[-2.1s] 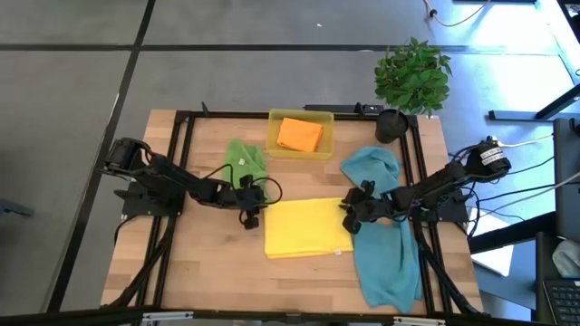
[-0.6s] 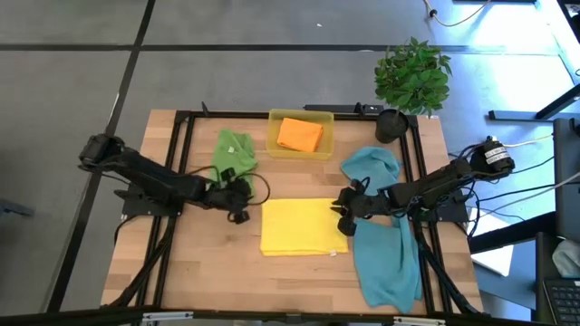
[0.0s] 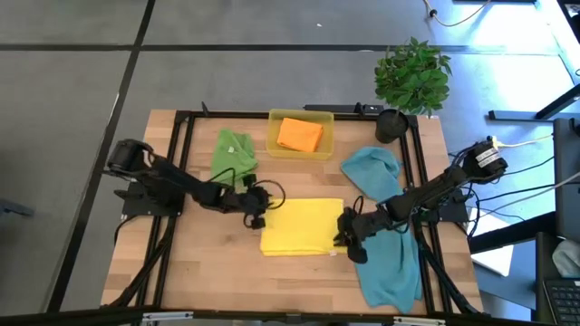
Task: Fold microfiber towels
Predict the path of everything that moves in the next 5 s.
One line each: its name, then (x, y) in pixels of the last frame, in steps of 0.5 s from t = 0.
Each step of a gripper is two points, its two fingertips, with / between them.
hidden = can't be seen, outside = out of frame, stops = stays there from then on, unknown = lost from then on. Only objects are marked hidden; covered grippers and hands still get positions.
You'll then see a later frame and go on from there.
yellow microfiber towel: (303, 226) (303, 225) (301, 222) (304, 217) (304, 213) (304, 213) (302, 216) (299, 219) stops
robot's left gripper: (272, 195)/(273, 201) (267, 192)/(269, 197) (265, 208)/(265, 213) (252, 210)/(253, 216) (266, 206)/(267, 213) (267, 222)/(266, 228) (267, 243)/(265, 250) (271, 249)/(268, 255) (264, 246)/(260, 250) (267, 245)/(263, 248) (268, 245)/(264, 248)
robot's right gripper: (335, 247)/(334, 243) (342, 251)/(342, 247) (342, 235)/(343, 231) (348, 211)/(349, 206) (347, 200)/(349, 196) (347, 197)/(349, 193) (336, 188)/(338, 184) (325, 195)/(326, 190) (329, 223)/(329, 218) (329, 223)/(329, 218) (329, 234)/(329, 228)

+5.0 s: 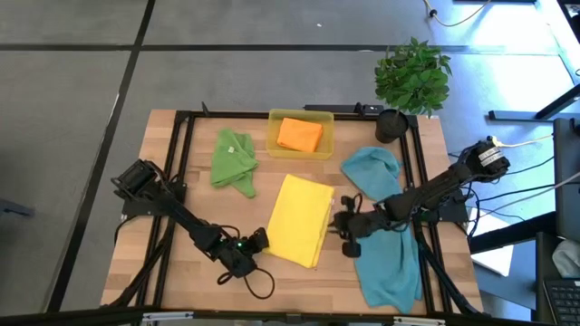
yellow microfiber towel: (298, 220) (298, 220) (298, 220) (298, 220) (297, 221) (290, 230) (288, 246) (287, 241) (288, 233) (287, 226) (286, 224)
robot's left gripper: (268, 245)/(264, 248) (266, 247)/(266, 247) (267, 246)/(267, 246) (267, 247)/(267, 247) (267, 247)/(267, 247) (270, 267)/(270, 267) (268, 280)/(268, 280) (261, 273)/(261, 273) (266, 245)/(266, 245) (264, 215)/(264, 215) (264, 208)/(264, 208)
robot's right gripper: (329, 234)/(329, 228) (323, 264)/(320, 254) (314, 276)/(308, 262) (315, 266)/(312, 258) (315, 258)/(314, 258) (318, 266)/(318, 266) (312, 283)/(312, 283) (312, 270)/(312, 270) (314, 240)/(314, 240) (312, 216)/(312, 216) (312, 213)/(312, 213)

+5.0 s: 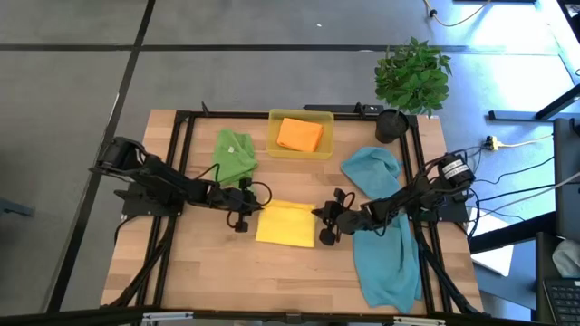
robot's left gripper: (264, 208)/(264, 208) (269, 198)/(269, 204) (271, 206)/(271, 213) (271, 205)/(271, 211) (274, 214)/(274, 221) (264, 244)/(263, 251) (265, 224)/(265, 231) (266, 198)/(267, 204) (270, 191)/(271, 197) (273, 244)/(270, 252) (282, 239)/(275, 249)
robot's right gripper: (312, 213)/(312, 213) (313, 209)/(316, 204) (309, 213)/(310, 207) (309, 210)/(312, 205) (311, 208)/(313, 203) (314, 199)/(316, 194) (317, 217)/(319, 212) (323, 245)/(323, 240) (320, 250)/(320, 244) (320, 245)/(320, 239) (320, 245)/(320, 239)

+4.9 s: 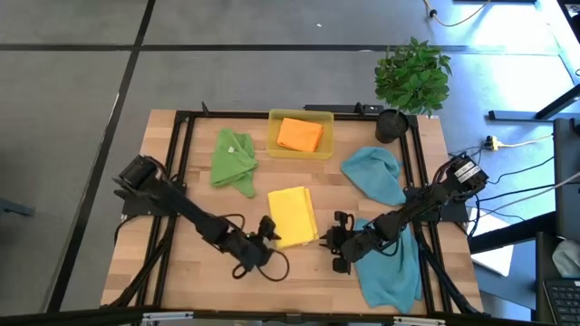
robot's left gripper: (280, 239)/(274, 250) (283, 236)/(275, 244) (284, 236)/(278, 242) (281, 238)/(281, 239) (280, 246)/(280, 246) (274, 244)/(274, 244) (277, 239)/(277, 239) (279, 238)/(279, 238) (278, 240)/(278, 240) (278, 240)/(278, 240) (275, 245)/(275, 245)
robot's right gripper: (320, 245)/(320, 239) (320, 245)/(320, 239) (320, 245)/(320, 239) (320, 244)/(319, 239) (320, 255)/(318, 241) (314, 262)/(310, 245) (303, 257)/(300, 242) (305, 246)/(305, 232) (306, 245)/(306, 236) (308, 246)/(307, 238) (306, 253)/(306, 253)

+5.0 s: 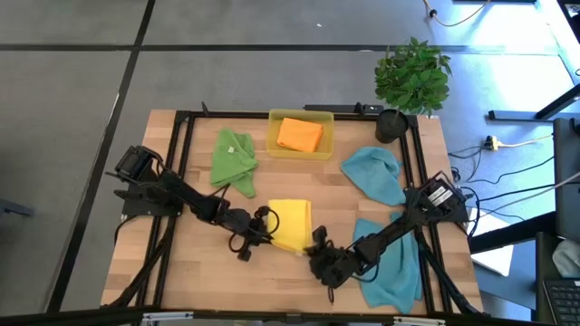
yellow microfiber towel: (289, 225) (284, 240) (280, 242) (278, 261) (278, 262) (281, 266) (282, 269) (282, 269) (282, 269) (282, 266) (282, 262)
robot's left gripper: (275, 245)/(275, 245) (266, 259)/(266, 259) (260, 252)/(260, 252) (261, 266)/(261, 266) (263, 248)/(263, 248) (258, 250)/(258, 250) (256, 247)/(256, 247) (259, 249)/(259, 249) (266, 266)/(266, 266) (276, 254)/(276, 254) (275, 256)/(275, 256)
robot's right gripper: (306, 253)/(306, 253) (298, 264)/(298, 264) (294, 262)/(294, 262) (293, 272)/(293, 272) (297, 262)/(297, 261) (296, 267)/(296, 267) (299, 267)/(299, 266) (297, 266)/(296, 254) (297, 272)/(295, 261) (299, 263)/(299, 261) (299, 259)/(298, 254)

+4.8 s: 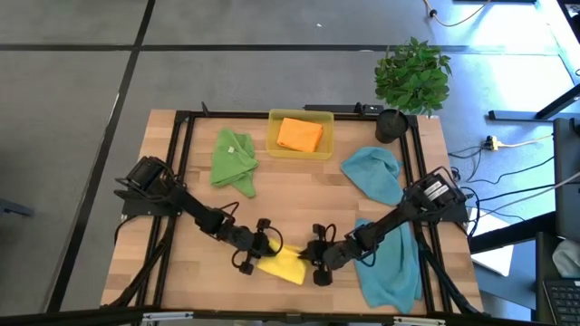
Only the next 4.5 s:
yellow microfiber towel: (282, 262) (283, 263) (284, 262) (282, 259) (281, 253) (281, 246) (281, 246) (282, 246) (284, 244) (286, 240)
robot's left gripper: (275, 255)/(275, 255) (275, 255)/(275, 255) (277, 253)/(277, 253) (280, 247)/(279, 249) (268, 255)/(264, 263) (271, 247)/(265, 258) (273, 242)/(266, 249) (272, 242)/(267, 246) (271, 244)/(271, 244) (274, 242)/(274, 242)
robot's right gripper: (299, 258)/(299, 255) (298, 266)/(298, 255) (300, 278)/(298, 271) (298, 270)/(298, 265) (295, 261)/(295, 256) (295, 261)/(295, 256) (295, 262)/(295, 257) (295, 262)/(295, 257) (297, 264)/(296, 258) (302, 271)/(300, 255)

